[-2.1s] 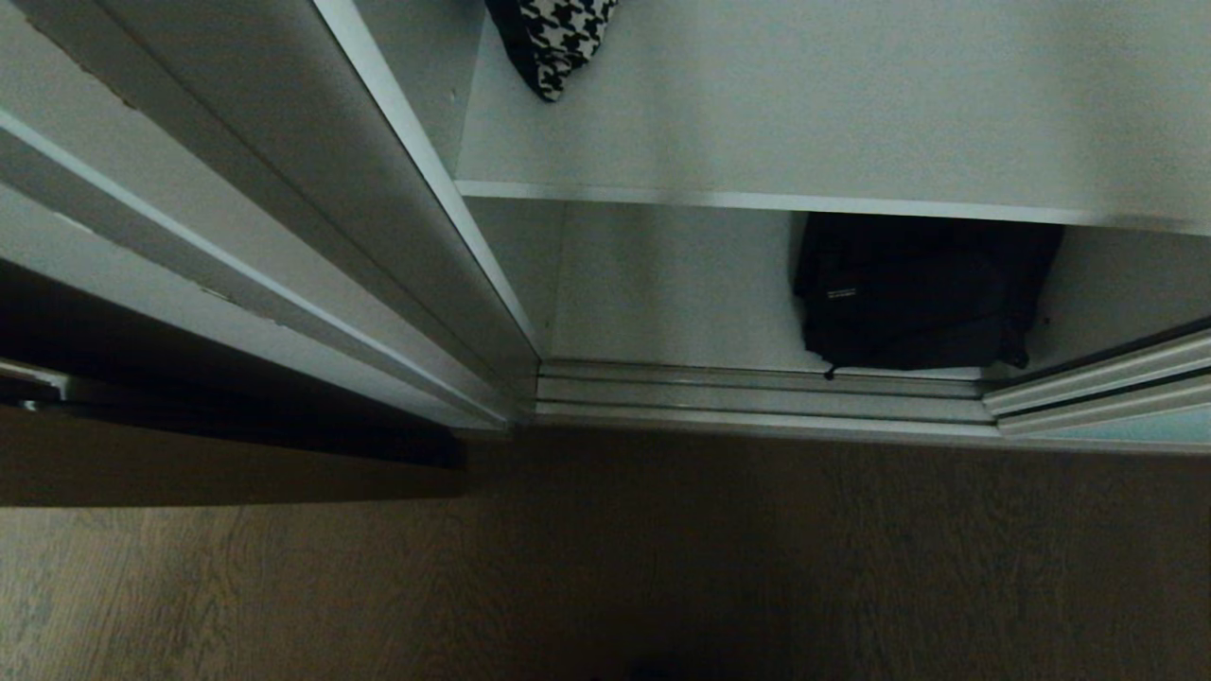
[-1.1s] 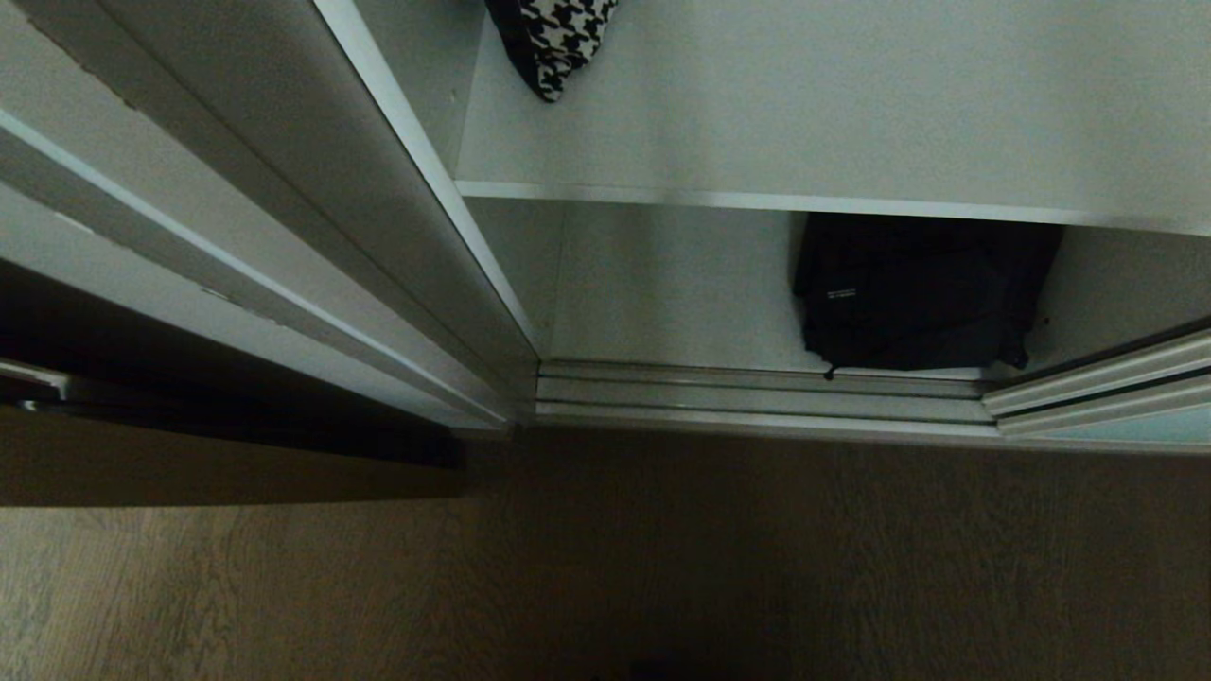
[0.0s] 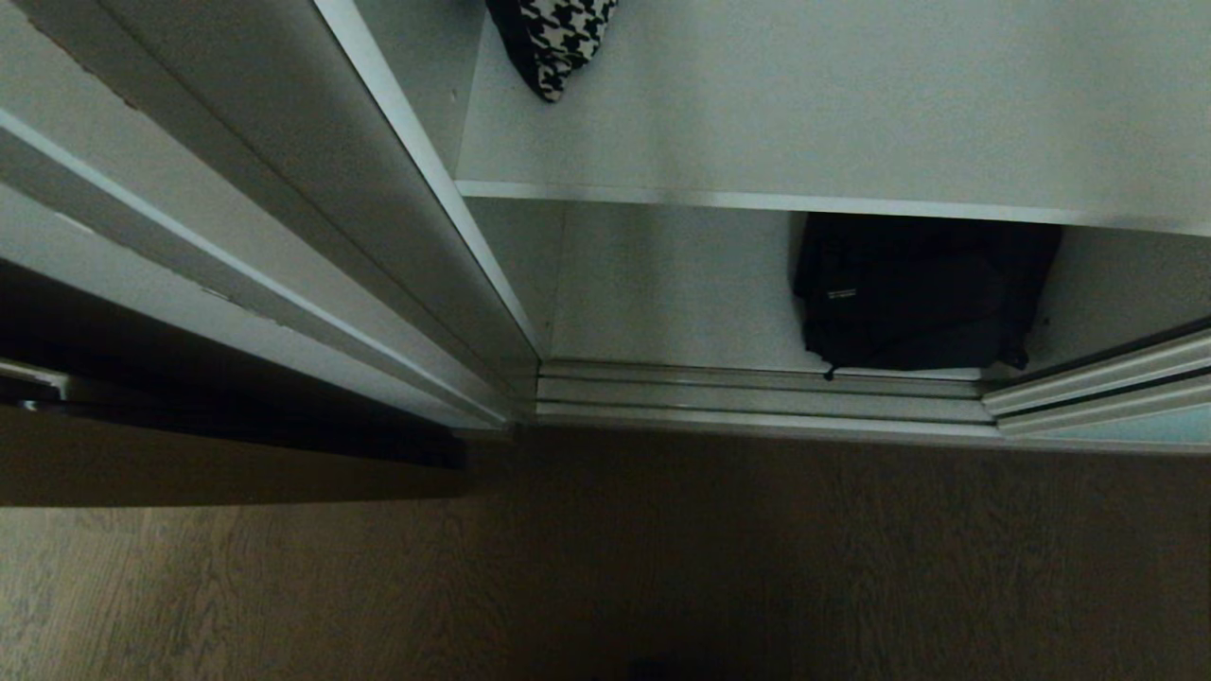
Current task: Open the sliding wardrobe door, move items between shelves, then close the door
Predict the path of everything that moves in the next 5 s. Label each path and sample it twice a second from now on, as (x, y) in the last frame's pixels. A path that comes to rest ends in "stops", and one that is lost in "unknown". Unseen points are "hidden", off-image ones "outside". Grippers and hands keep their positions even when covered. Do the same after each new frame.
frosted glass sliding wardrobe door: (1139, 420) (1139, 420) (1139, 420) (1139, 420) (1132, 421) (1116, 422) (1103, 422) stops

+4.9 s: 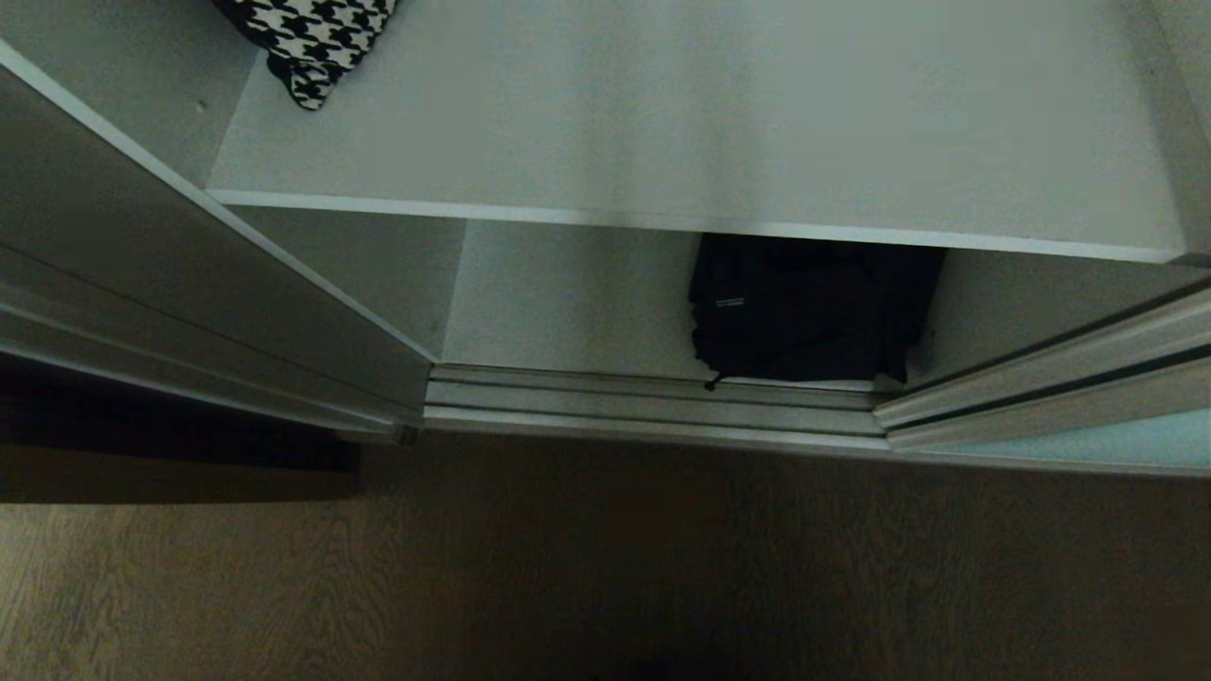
frosted glass sliding wardrobe door: (1105, 428) (1102, 401) (1098, 326) (1097, 316) stops

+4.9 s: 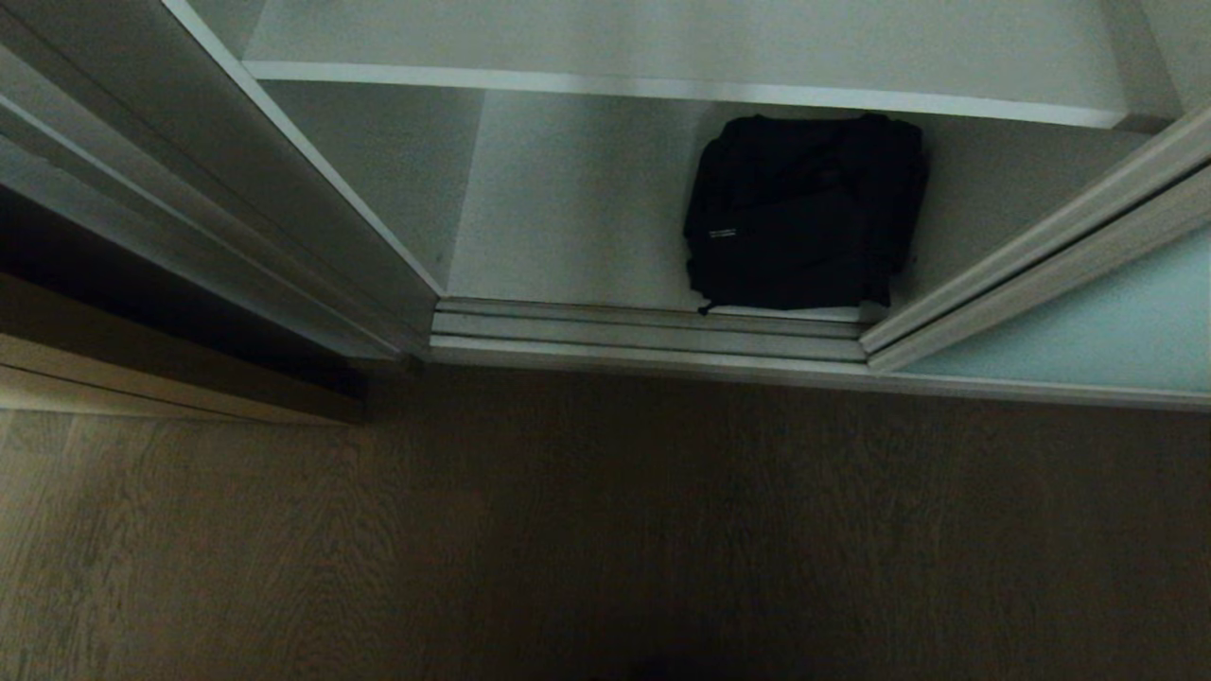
frosted glass sliding wardrobe door: (1096, 312) (1091, 301) (1073, 269) (1042, 229) (973, 203) (913, 187) (865, 181) (827, 175) (804, 173) stops

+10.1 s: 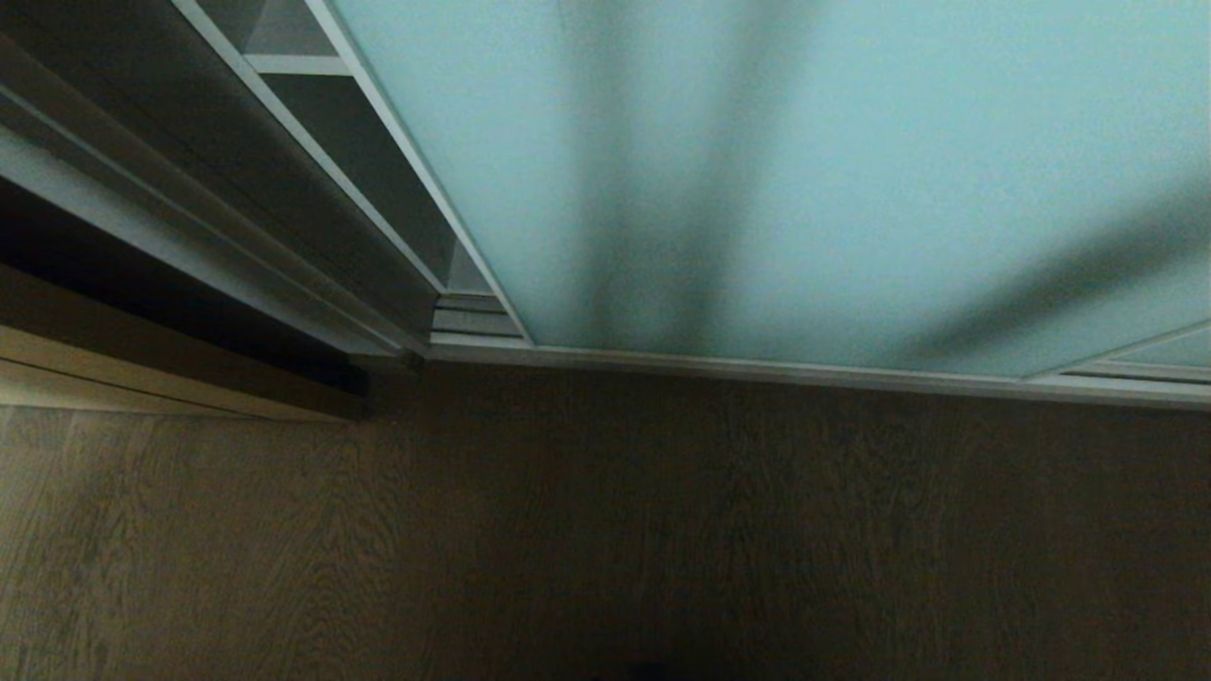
frosted glass sliding wardrobe door: (800, 172) (814, 174) (812, 174) (812, 174) (812, 174) (820, 176) (831, 176) stops

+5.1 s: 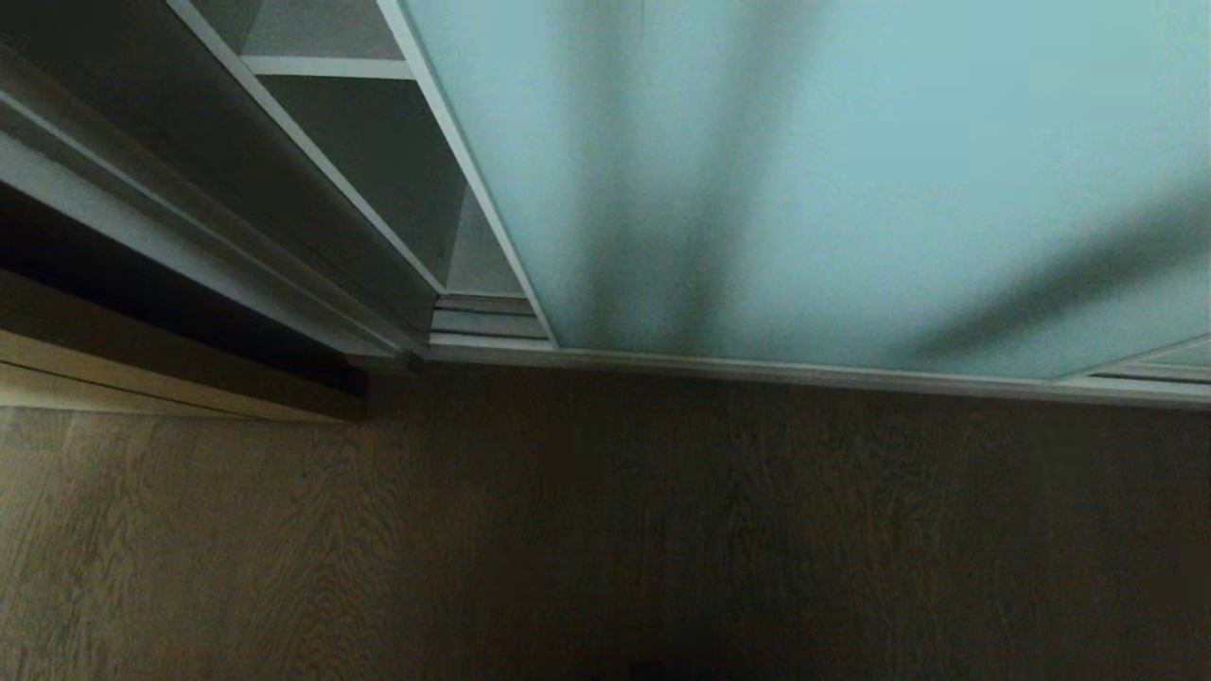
frosted glass sliding wardrobe door: (831, 176) (831, 176) (831, 176) (831, 176) (831, 176) (832, 176) (816, 174) (776, 170) (738, 167) (714, 165) (698, 163)

